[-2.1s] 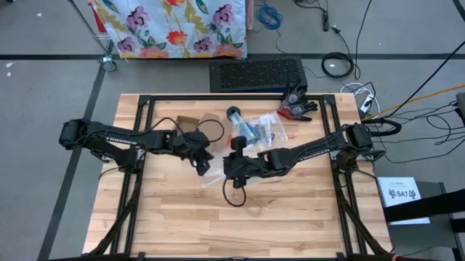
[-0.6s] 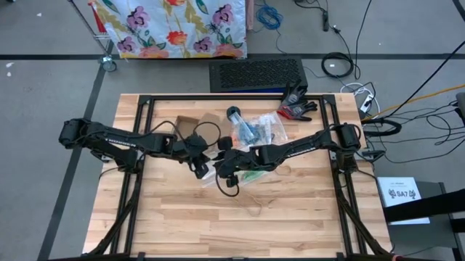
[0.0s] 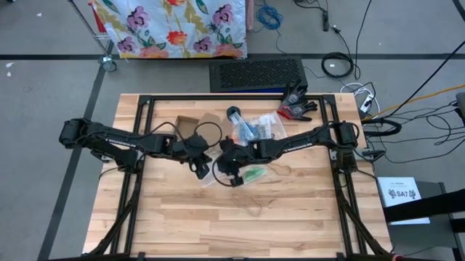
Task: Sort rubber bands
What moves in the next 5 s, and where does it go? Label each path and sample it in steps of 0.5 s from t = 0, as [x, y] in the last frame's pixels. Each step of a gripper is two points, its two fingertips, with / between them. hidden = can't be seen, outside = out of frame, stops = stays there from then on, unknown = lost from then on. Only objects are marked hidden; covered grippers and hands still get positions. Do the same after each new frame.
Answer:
tan rubber band: [248, 202] [248, 202] [248, 202] [248, 202] [248, 202] [248, 202] [248, 202] [236, 193] [225, 183] hidden hidden
robot's right gripper: [218, 168]/[217, 164] [218, 173]/[218, 171] [221, 170]/[221, 168] [239, 175]/[240, 172] [245, 192]/[249, 184] [243, 209]/[246, 199] [241, 210]/[244, 199] [244, 199]/[244, 199] [223, 167]/[223, 167] [208, 158]/[208, 158] [212, 165]/[212, 165]

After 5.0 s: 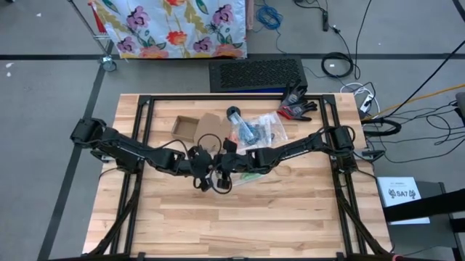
robot's left gripper: [215, 168]/[215, 168] [215, 167]/[215, 167] [214, 164]/[214, 164] [213, 164]/[213, 164] [218, 165]/[218, 165] [217, 166]/[217, 166] [213, 157]/[213, 157] [204, 161]/[204, 161] [205, 163]/[205, 163] [202, 160]/[202, 160] [218, 168]/[218, 168]
robot's right gripper: [212, 165]/[212, 165] [214, 172]/[214, 172] [215, 164]/[215, 164] [214, 164]/[214, 164] [217, 159]/[217, 159] [211, 160]/[211, 160] [226, 182]/[226, 182] [214, 166]/[214, 166] [199, 153]/[199, 153] [196, 148]/[196, 148] [206, 144]/[206, 144]

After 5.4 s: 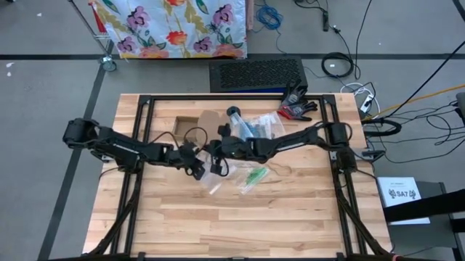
robot's left gripper: [204, 164]/[204, 164] [203, 166]/[203, 166] [203, 164]/[203, 164] [207, 164]/[207, 164] [208, 164]/[208, 164] [211, 165]/[211, 165] [209, 164]/[209, 164] [211, 163]/[211, 163] [216, 166]/[216, 166] [214, 167]/[214, 167] [210, 167]/[210, 167]
robot's right gripper: [204, 147]/[204, 147] [196, 149]/[196, 149] [201, 146]/[201, 146] [202, 153]/[202, 153] [206, 159]/[206, 159] [207, 158]/[207, 158] [213, 177]/[213, 177] [212, 185]/[212, 185] [217, 186]/[217, 186] [210, 174]/[210, 174] [210, 173]/[210, 173]

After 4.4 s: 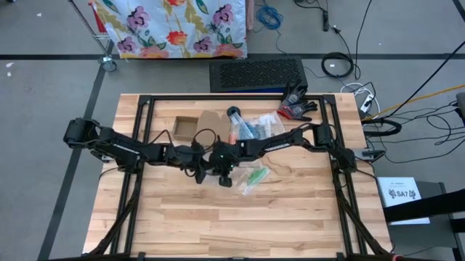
robot's right gripper: [213, 175]/[213, 175] [210, 172]/[210, 172] [212, 175]/[212, 170] [221, 168]/[221, 160] [222, 167]/[221, 160] [225, 162]/[225, 162] [222, 163]/[222, 160] [221, 169]/[220, 160] [221, 160]/[221, 160] [206, 161]/[206, 161] [211, 166]/[211, 166]

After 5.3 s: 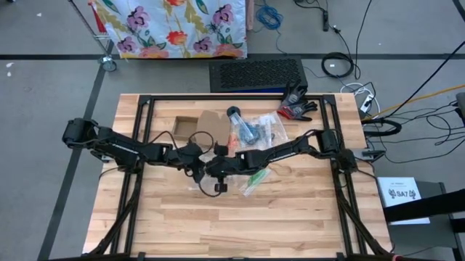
robot's left gripper: [208, 166]/[208, 166] [208, 166]/[208, 166] [208, 168]/[208, 168] [208, 164]/[208, 164] [209, 167]/[209, 167] [207, 167]/[207, 167] [205, 166]/[205, 166] [204, 165]/[204, 165] [204, 166]/[204, 166] [210, 166]/[210, 166] [215, 156]/[215, 156]
robot's right gripper: [208, 169]/[208, 169] [208, 166]/[208, 166] [206, 163]/[206, 163] [208, 185]/[208, 185] [216, 177]/[216, 176] [206, 166]/[206, 166] [214, 170]/[214, 170] [210, 172]/[210, 172] [212, 170]/[211, 168] [215, 171]/[215, 168] [214, 162]/[214, 162]

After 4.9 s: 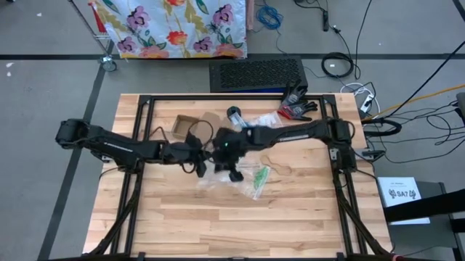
clear zip bag: [215, 170] [213, 164] [212, 162] [211, 159] [211, 159] [209, 159] [209, 164] stops
robot's left gripper: [213, 156]/[213, 156] [215, 155]/[215, 155] [208, 141]/[208, 141] [205, 144]/[205, 144] [202, 144]/[202, 144] [202, 146]/[202, 146] [202, 152]/[202, 152] stops
robot's right gripper: [215, 176]/[215, 176] [218, 156]/[218, 156] [216, 170]/[216, 170] [216, 165]/[215, 160] [224, 170]/[223, 163] [224, 190]/[223, 183] [226, 195]/[225, 188] [223, 190]/[223, 183] [226, 201]/[225, 194] [226, 195]/[226, 191] [223, 170]/[223, 170]

